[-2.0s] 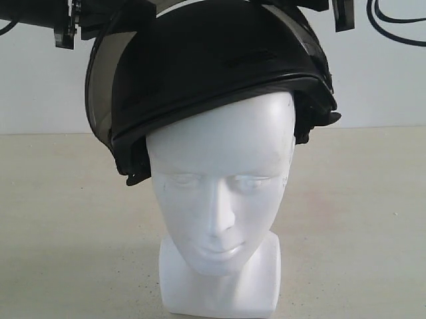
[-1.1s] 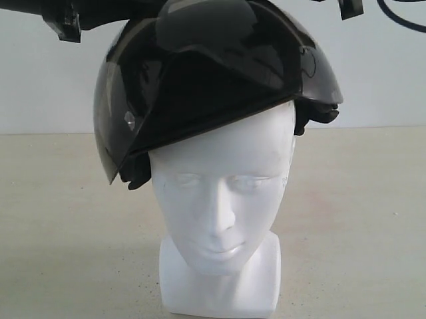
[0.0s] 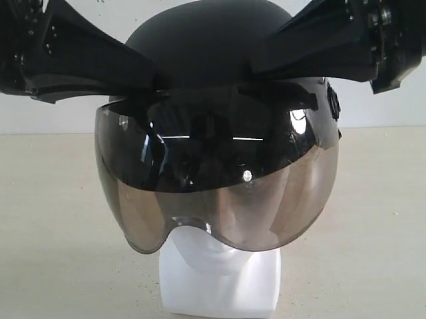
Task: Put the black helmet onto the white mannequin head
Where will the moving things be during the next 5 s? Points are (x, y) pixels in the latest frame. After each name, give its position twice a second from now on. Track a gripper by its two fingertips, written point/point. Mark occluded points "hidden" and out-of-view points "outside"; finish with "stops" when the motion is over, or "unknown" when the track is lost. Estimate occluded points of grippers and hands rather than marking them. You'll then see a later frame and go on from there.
black helmet with tinted visor: (218, 124) (219, 133) (221, 132) (212, 135) (215, 137) (215, 137) (216, 137) (222, 136) (218, 136) stops
left gripper: (154, 77)/(152, 85) (148, 126)/(144, 135) (145, 161)/(140, 169) (109, 123)/(106, 131) (58, 94)/(55, 101) (94, 115)/(92, 120) (106, 116)/(104, 121) (110, 113)/(108, 118) (113, 103)/(110, 110) (109, 97)/(106, 104) (96, 102)/(93, 110)
right gripper: (252, 62)/(256, 72) (257, 131)/(263, 138) (264, 147)/(270, 154) (299, 130)/(305, 136) (370, 83)/(374, 89) (346, 93)/(350, 98) (333, 97)/(336, 102) (334, 101)/(338, 106) (329, 103)/(333, 108) (325, 100)/(329, 104) (327, 93)/(331, 98)

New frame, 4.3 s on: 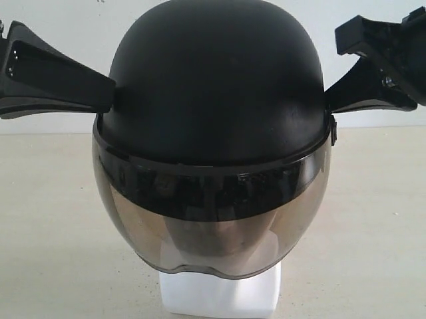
left gripper: (114, 94)/(111, 102) (101, 100)/(98, 108) (85, 107)/(81, 114) (86, 120)/(83, 126) (97, 128)/(94, 135) (96, 135)/(93, 142) (90, 144)/(87, 150) (65, 142)/(62, 148) (57, 129)/(54, 136) (98, 123)/(94, 128) (105, 115)/(102, 120)
right gripper: (324, 102)/(328, 107) (326, 96)/(330, 100) (334, 88)/(338, 93) (357, 111)/(361, 116) (349, 123)/(353, 128) (337, 114)/(339, 120) (332, 106)/(334, 112) (349, 95)/(352, 101) (372, 97)/(376, 103) (358, 115)/(362, 122) (346, 121)/(349, 127)

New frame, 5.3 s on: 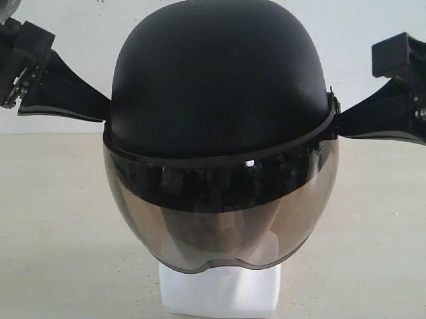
left gripper: (110, 110)/(106, 116) (103, 98)/(100, 102) (94, 86)/(91, 91) (62, 72)/(59, 78) outside outside outside outside outside outside outside
right gripper: (338, 124)/(341, 130) (331, 134)/(334, 140) (339, 136)/(343, 141) (381, 121)/(385, 127) outside outside outside outside outside outside outside

